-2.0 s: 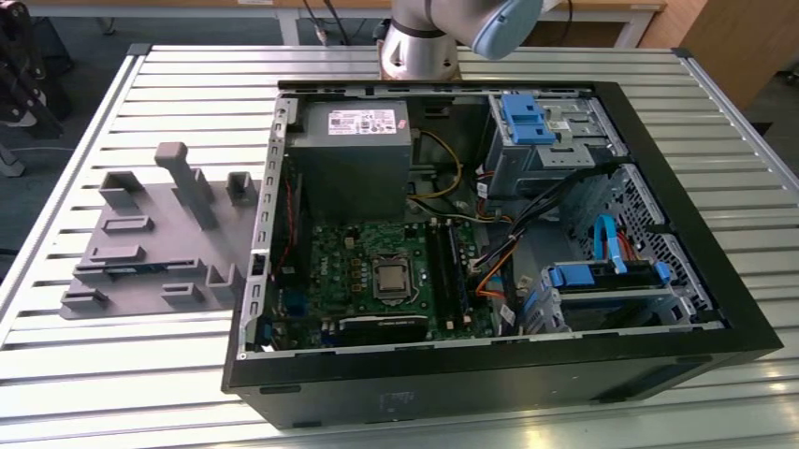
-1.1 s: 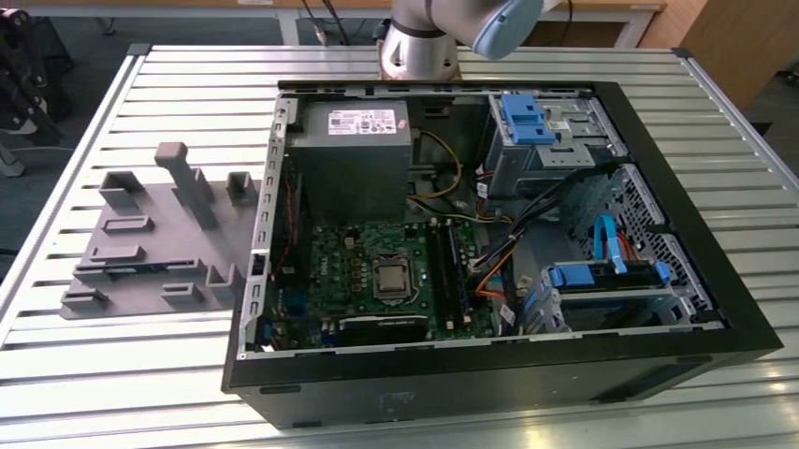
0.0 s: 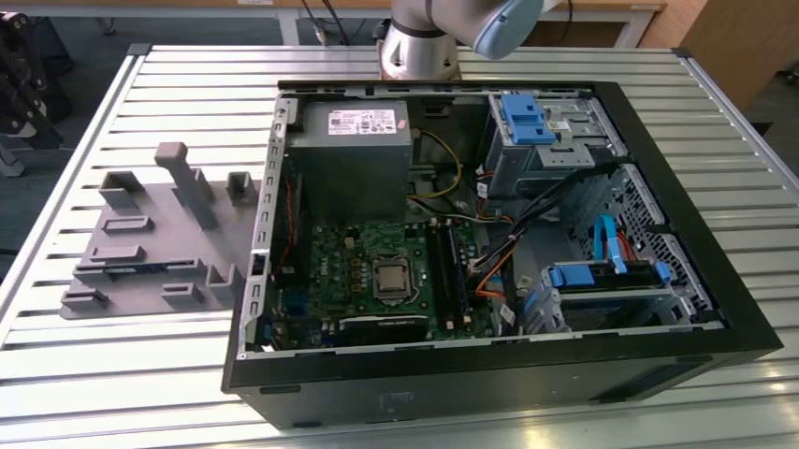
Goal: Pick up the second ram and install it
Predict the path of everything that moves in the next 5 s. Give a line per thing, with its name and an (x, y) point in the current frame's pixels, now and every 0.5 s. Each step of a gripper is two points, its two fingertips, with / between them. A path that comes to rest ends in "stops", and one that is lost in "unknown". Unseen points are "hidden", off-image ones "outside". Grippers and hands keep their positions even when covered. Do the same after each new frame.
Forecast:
gripper: (55, 149)/(54, 150) (55, 150)/(55, 150) (57, 152)/(57, 153) (59, 154)/(58, 154) (60, 156)/(60, 156) (62, 157)/(62, 158) (63, 159)/(63, 160) (65, 162)/(64, 163) (69, 163)/(66, 169) (72, 166)/(67, 176) (73, 170)/(68, 182)

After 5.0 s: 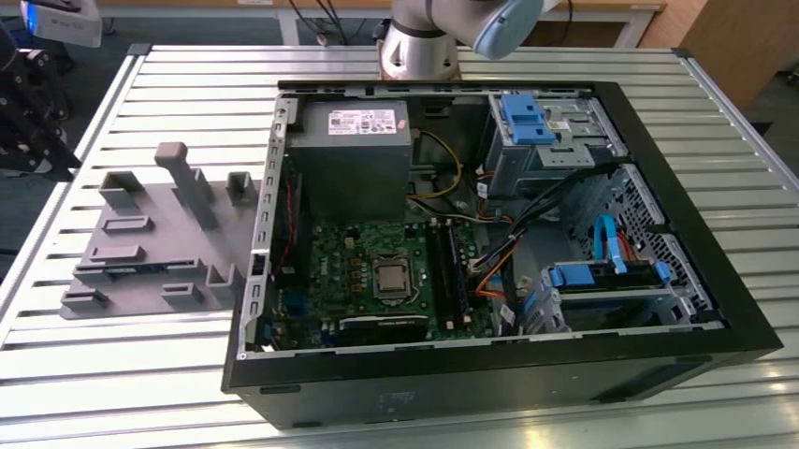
gripper: (73, 170)/(68, 182) (73, 175)/(67, 187) (76, 181)/(70, 192) (80, 188)/(75, 200) (85, 195)/(79, 206) (89, 201)/(84, 212) (93, 207)/(88, 218) (97, 215)/(91, 226) (100, 223)/(95, 234) (103, 230)/(98, 242) (106, 236)/(101, 247)

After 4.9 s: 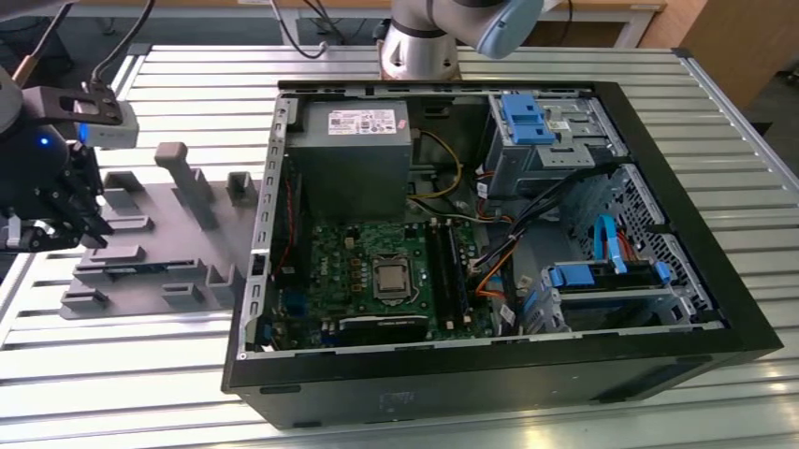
gripper: (106, 235)/(101, 246) (106, 236)/(101, 247) (109, 239)/(104, 250) (116, 248)/(112, 259) (119, 251)/(115, 262) (120, 253)/(116, 264) (120, 253)/(117, 264) (122, 256)/(119, 267) (125, 258)/(121, 269) (127, 261)/(124, 272) (130, 262)/(126, 273)

